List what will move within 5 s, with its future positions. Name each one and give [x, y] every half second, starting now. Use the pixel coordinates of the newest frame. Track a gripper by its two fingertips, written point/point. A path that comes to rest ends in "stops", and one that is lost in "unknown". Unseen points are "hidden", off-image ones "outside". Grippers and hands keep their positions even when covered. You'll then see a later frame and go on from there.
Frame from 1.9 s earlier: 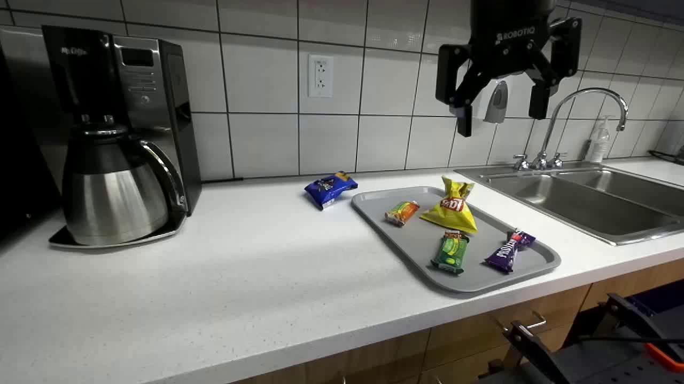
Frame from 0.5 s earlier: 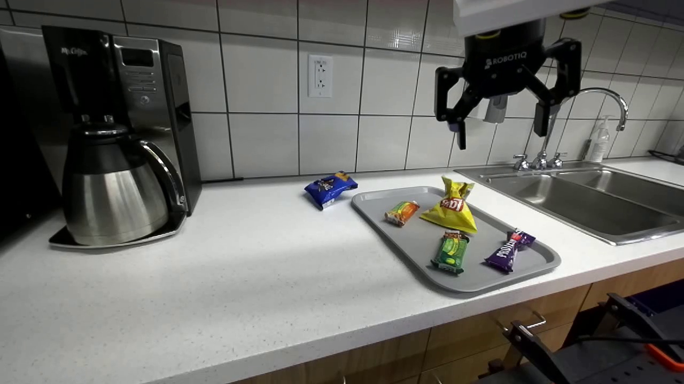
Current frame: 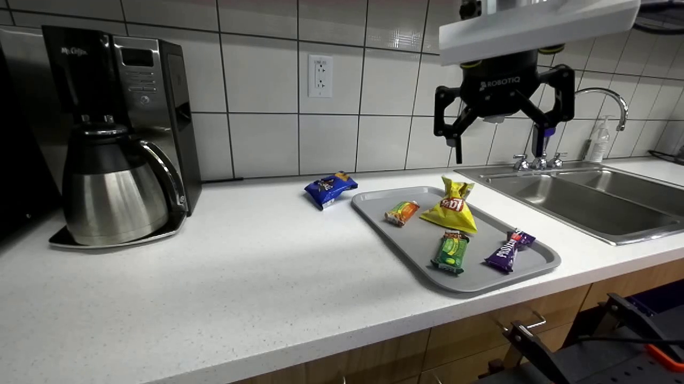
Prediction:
gripper: [531, 152]/[461, 160] [514, 163]/[448, 165] [499, 175]/[440, 171] [492, 186]/[436, 181] [488, 199]/[434, 193] [492, 206]/[438, 199] [495, 221]/[442, 212] [499, 236]/[447, 225] [494, 246]/[443, 234] [481, 246]/[434, 235] [471, 254]/[426, 241]

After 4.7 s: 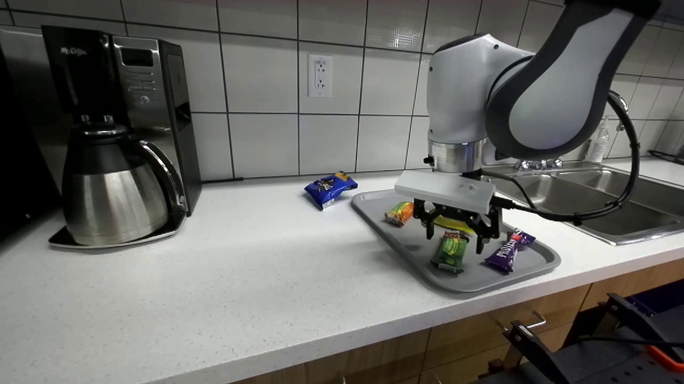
green snack bar: [451, 252] [450, 251] [449, 250] [442, 243] [435, 235] [425, 227] [406, 220] [387, 218] [366, 219] [344, 221] [324, 225]
gripper: [477, 250]/[430, 238] [468, 257]/[424, 244] [461, 261]/[425, 248] [451, 256]/[431, 249] [447, 251]/[428, 243] [434, 238]/[415, 230] [415, 230]/[396, 223] [396, 227]/[376, 220] [375, 223]/[354, 216] [354, 227]/[333, 221] [331, 234]/[310, 229]

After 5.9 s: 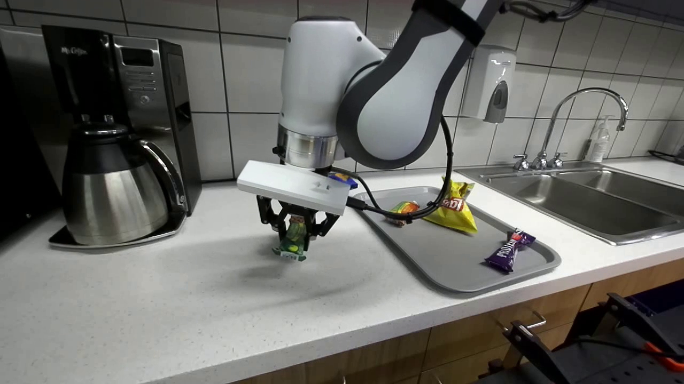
green snack bar: [294, 238] [288, 242] [286, 249] stops
gripper: [304, 246]/[282, 242] [299, 251]/[278, 248] [300, 254]/[275, 250] [310, 248]/[263, 242] [312, 238]/[266, 232] [323, 228]/[278, 221] [343, 222]/[299, 215] [367, 215]/[325, 209] [390, 210]/[350, 203] [412, 209]/[372, 202] [422, 208]/[383, 201]

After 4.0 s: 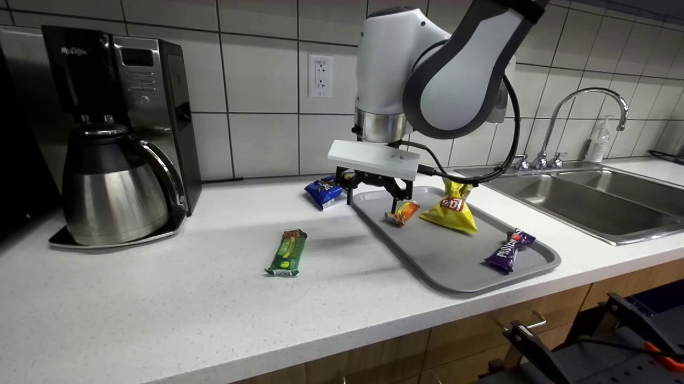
orange snack bar: [402, 212] [402, 212] [402, 212] [402, 212] [402, 212] [402, 212] [402, 212] [398, 211] [396, 210] [392, 202] [384, 198]
gripper: [390, 210]/[350, 203] [412, 209]/[372, 202] [422, 208]/[383, 201] [423, 210]/[385, 203] [418, 211]/[382, 204] [413, 214]/[379, 208] [414, 216]/[380, 209] [404, 217]/[387, 213] [403, 215]/[388, 212] [398, 208]/[383, 205] [392, 202]/[376, 199]

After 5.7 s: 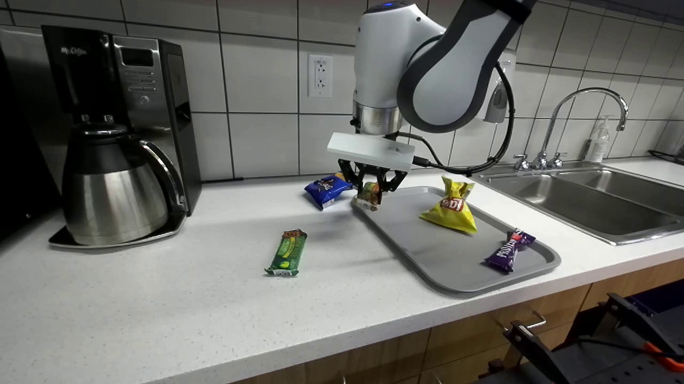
orange snack bar: [370, 195] [363, 202] [357, 208] [353, 215] [348, 223] [345, 229] [343, 233] stops
gripper: [377, 201]/[360, 198] [371, 206]/[353, 204] [366, 213]/[347, 212] [363, 220]/[344, 220] [357, 227]/[338, 227] [355, 233]/[336, 233] [354, 233]/[335, 233] [362, 229]/[325, 229] [364, 221]/[324, 220] [368, 206]/[328, 204] [381, 198]/[341, 195]

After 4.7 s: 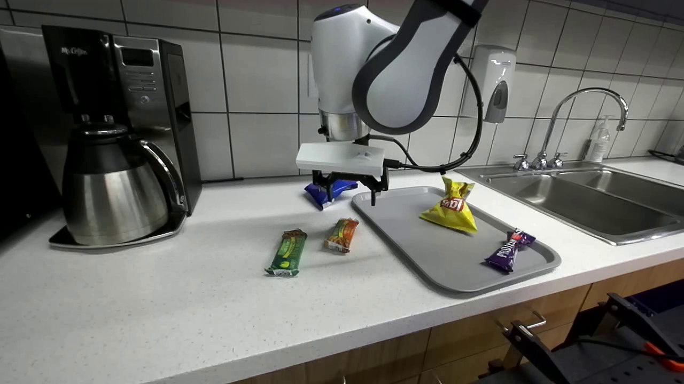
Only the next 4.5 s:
gripper: [371, 202]/[331, 200] [388, 197]/[348, 194] [417, 201]/[376, 199] [447, 201]/[405, 201] [469, 202]/[426, 202] [480, 205]/[435, 204] [489, 202]/[443, 201] [505, 208]/[457, 206] [524, 213]/[475, 211] [533, 217]/[483, 213]

